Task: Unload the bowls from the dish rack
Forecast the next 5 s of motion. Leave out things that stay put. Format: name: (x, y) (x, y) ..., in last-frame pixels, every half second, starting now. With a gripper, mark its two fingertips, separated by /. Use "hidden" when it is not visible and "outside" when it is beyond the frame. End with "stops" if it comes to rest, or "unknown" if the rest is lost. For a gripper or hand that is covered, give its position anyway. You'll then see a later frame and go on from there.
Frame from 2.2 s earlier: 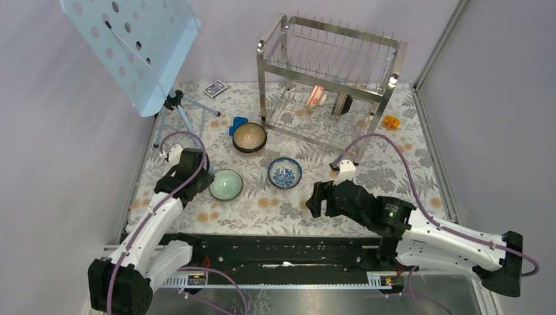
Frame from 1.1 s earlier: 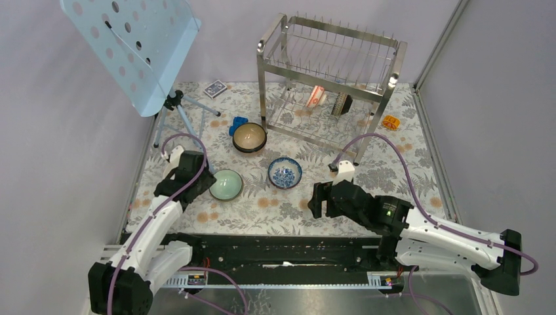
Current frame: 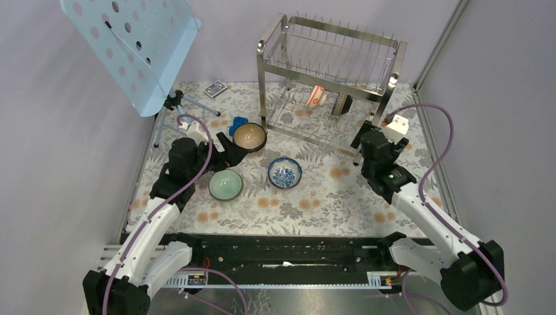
metal dish rack: (330, 87) (331, 86) (336, 84) (346, 85) (353, 87) (355, 88) (355, 88) (356, 85) (356, 80) (357, 76) (357, 75)
orange and white bowl: (316, 97) (317, 96) (319, 94) (324, 97) (328, 101) (328, 102) (328, 102) (329, 99) (329, 95) (330, 91) (330, 90)
dark patterned bowl: (342, 104) (343, 103) (345, 99) (350, 101) (355, 104) (356, 104) (356, 104) (356, 101) (357, 97) (357, 93) (357, 91)
robot's left gripper: (230, 155)/(247, 150) (228, 156)/(246, 152) (228, 157)/(245, 153) (228, 158)/(246, 153) (229, 159)/(246, 154) (228, 158)/(246, 154) (227, 159)/(246, 155) (227, 159)/(245, 155) (228, 160)/(246, 156) (228, 160)/(246, 156) (242, 154)/(259, 154)
robot's right gripper: (364, 134)/(387, 145) (369, 125)/(382, 131) (378, 120)/(386, 124) (390, 121)/(397, 126) (400, 125)/(413, 135) (392, 132)/(410, 145) (348, 160)/(367, 164) (343, 137)/(360, 140) (346, 108)/(362, 113) (347, 120)/(364, 125) (333, 130)/(352, 134)

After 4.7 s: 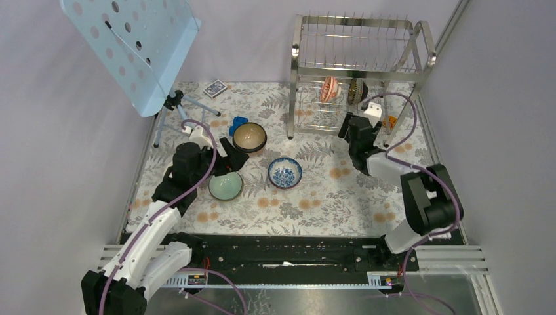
metal dish rack: (357, 75) (357, 75) (357, 75) (357, 75) (358, 75) (362, 79) (367, 86) (373, 93) stops
orange and white bowl: (330, 90) (330, 90) (330, 90) (330, 90) (330, 90) (332, 94) (335, 103) (337, 114) (338, 118) stops
dark patterned bowl: (357, 91) (357, 91) (357, 91) (357, 91) (357, 92) (360, 94) (362, 99) (363, 105) stops
robot's left gripper: (230, 159)/(248, 155) (260, 140)/(278, 144) (275, 106)/(297, 112) (280, 98)/(301, 104) (287, 96)/(301, 100) (299, 102)/(305, 104) (317, 122)/(321, 125) (337, 143)/(342, 146) (327, 159)/(341, 172) (286, 110)/(307, 121) (298, 88)/(316, 100)
robot's right gripper: (347, 126)/(365, 131) (335, 137)/(354, 142) (339, 159)/(357, 162) (342, 169)/(360, 171) (343, 171)/(362, 174) (350, 166)/(370, 169) (356, 166)/(377, 171) (358, 166)/(378, 170) (360, 167)/(380, 170) (359, 173)/(378, 174) (350, 178)/(369, 178)

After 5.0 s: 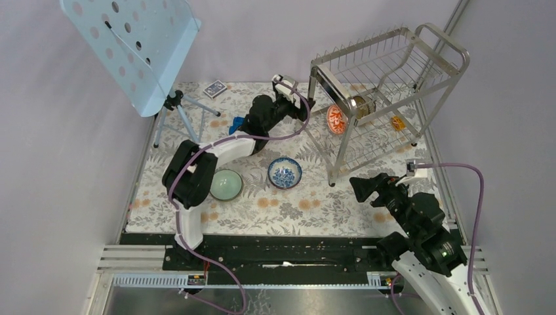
metal dish rack: (374, 97) (374, 97) (380, 102) (380, 105) (374, 105) (377, 106) (382, 107) (380, 106) (375, 106) stops
orange and white bowl: (338, 118) (337, 120) (340, 128) (339, 135) (333, 138) (338, 141) (344, 144) stops
dark patterned bowl: (362, 107) (361, 108) (359, 111) (353, 115) (345, 117) (347, 119) (351, 121) (348, 121) (343, 121) stops
robot's left gripper: (298, 89)/(315, 101) (312, 100)/(315, 103) (318, 113)/(321, 116) (322, 128)/(325, 131) (321, 137)/(325, 140) (328, 143)/(331, 146) (339, 147)/(342, 150) (335, 147)/(339, 149) (333, 149)/(337, 151) (341, 152)/(345, 155) (345, 154)/(350, 156)
robot's right gripper: (351, 178)/(369, 178) (344, 168)/(363, 170) (351, 160)/(371, 165) (357, 162)/(377, 169) (360, 160)/(381, 168) (369, 158)/(390, 168) (379, 158)/(401, 170) (381, 152)/(401, 164) (379, 150)/(400, 163) (385, 155)/(406, 170) (390, 150)/(410, 166)

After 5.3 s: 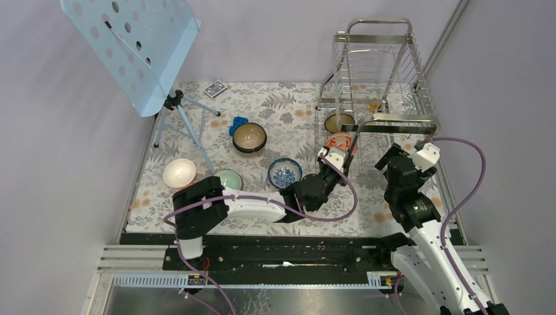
metal dish rack: (374, 106) (382, 111) (382, 111) (384, 110) (392, 105) (394, 104) (394, 104) (392, 104) (383, 104) (367, 102) (357, 97)
orange and white bowl: (341, 146) (347, 152) (347, 152) (349, 152) (359, 150) (361, 150) (361, 150) (360, 151) (355, 153) (349, 151) (347, 143)
dark patterned bowl: (340, 124) (343, 127) (343, 127) (344, 127) (350, 124) (352, 124) (352, 124) (349, 126) (340, 131) (326, 133) (321, 130)
small orange toy block: (375, 107) (376, 104) (376, 104) (376, 104) (376, 104) (376, 104) (376, 104) (372, 103) (358, 97) (344, 91) hidden
robot's left gripper: (349, 155)/(354, 158) (352, 167)/(371, 180) (328, 184)/(348, 205) (292, 162)/(315, 177) (303, 116)/(324, 125) (309, 86)/(327, 95) (317, 85)/(330, 94) (326, 93)/(328, 94) (311, 102)/(314, 103) (290, 115)/(293, 116) (282, 121)/(286, 122)
robot's right gripper: (387, 156)/(410, 170) (373, 164)/(397, 174) (355, 172)/(376, 176) (351, 164)/(366, 168) (370, 160)/(381, 166) (374, 161)/(383, 167) (371, 169)/(382, 176) (367, 172)/(379, 179) (366, 168)/(378, 176) (370, 156)/(383, 165) (378, 138)/(391, 148)

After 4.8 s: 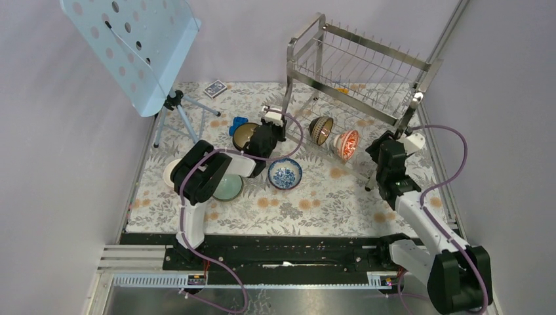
orange and white bowl: (346, 144) (349, 139) (350, 134) (353, 136) (356, 137) (356, 137) (356, 137) (356, 137) (355, 136) (352, 136) (350, 136)
robot's left gripper: (283, 119)/(287, 120) (284, 125)/(288, 125) (286, 128)/(290, 128) (287, 130)/(303, 134) (292, 125)/(311, 132) (279, 133)/(302, 138) (257, 154)/(278, 158) (255, 160)/(275, 166) stops
robot's right gripper: (376, 140)/(389, 150) (385, 129)/(398, 139) (385, 120)/(401, 132) (383, 128)/(404, 143) (375, 146)/(395, 157) (356, 146)/(373, 154) (354, 136)/(369, 141) (354, 136)/(361, 139) (356, 133)/(359, 134) (354, 125)/(354, 125) (354, 125)/(358, 127)

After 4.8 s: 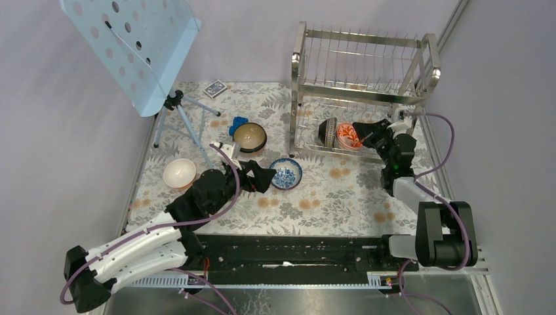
orange and white bowl: (350, 136) (350, 136) (350, 136) (351, 136) (351, 136) (352, 131) (342, 149) (331, 181) (332, 192) (330, 197) (329, 197)
robot's left gripper: (255, 164)/(276, 170) (257, 166)/(277, 171) (257, 168)/(277, 172) (256, 167)/(276, 171) (255, 168)/(275, 172) (254, 168)/(273, 171) (249, 170)/(270, 172) (247, 174)/(268, 175) (249, 178)/(270, 178) stops
robot's right gripper: (355, 123)/(355, 123) (357, 136)/(364, 144) (360, 144)/(365, 155) (359, 143)/(362, 151) (358, 148)/(358, 148) (361, 142)/(361, 142) (356, 153)/(356, 153) (347, 188)/(347, 188) (349, 203)/(349, 203) (346, 200)/(346, 200) (341, 199)/(347, 201)

